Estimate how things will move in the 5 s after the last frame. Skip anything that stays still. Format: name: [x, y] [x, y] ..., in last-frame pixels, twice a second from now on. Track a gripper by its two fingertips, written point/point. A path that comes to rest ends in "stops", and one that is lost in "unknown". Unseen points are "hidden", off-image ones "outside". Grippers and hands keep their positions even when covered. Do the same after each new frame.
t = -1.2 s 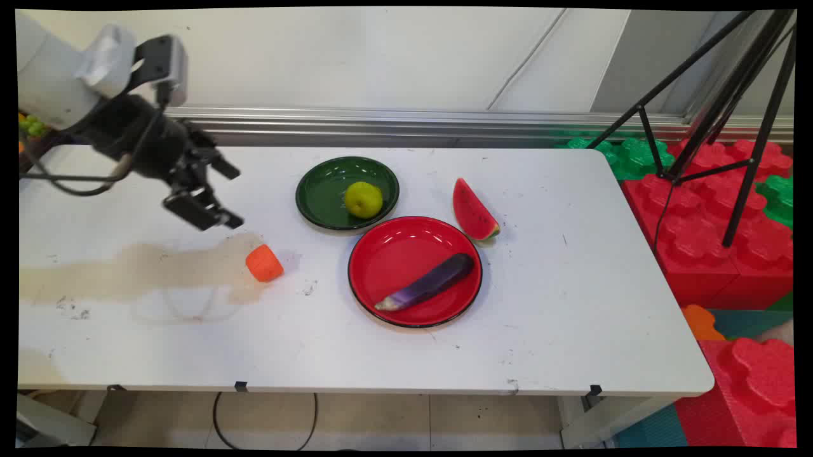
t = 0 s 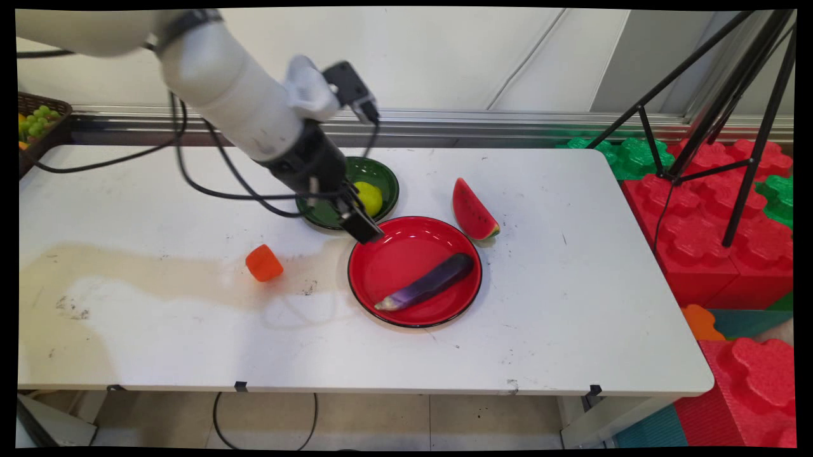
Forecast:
purple eggplant: [428, 283] [428, 283] [428, 283] [428, 283] [428, 281] [417, 266] [383, 229] [349, 192] [307, 184] [267, 207] [265, 254]
black robot gripper: [373, 237]/[361, 204] [405, 265]/[391, 232] [421, 285]/[407, 252] [428, 299]/[414, 265] [428, 299]/[417, 272] [414, 277]/[407, 260] [378, 240]/[372, 224] [343, 204]/[337, 188] [301, 196]/[295, 179] [261, 220]/[256, 202] [260, 268]/[255, 249]

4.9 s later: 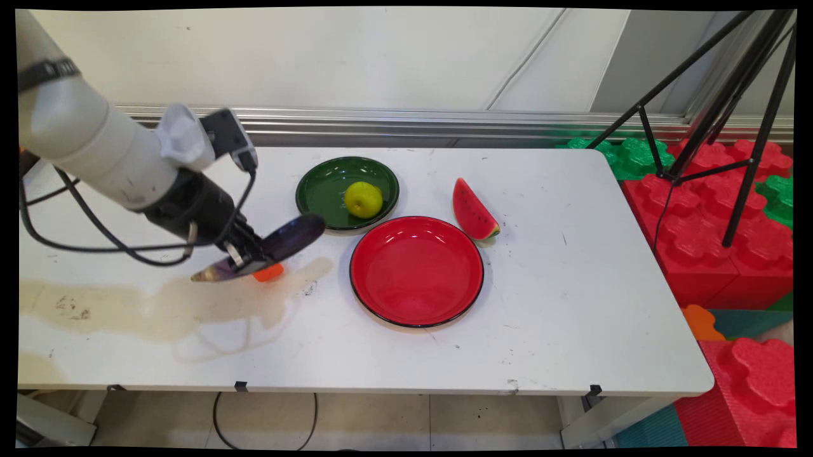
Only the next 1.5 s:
purple eggplant: [263, 250] [275, 278] [284, 291] [292, 300]
black robot gripper: [258, 264]/[253, 245] [271, 292]/[266, 271] [282, 304]/[277, 284] [291, 312]/[285, 293]

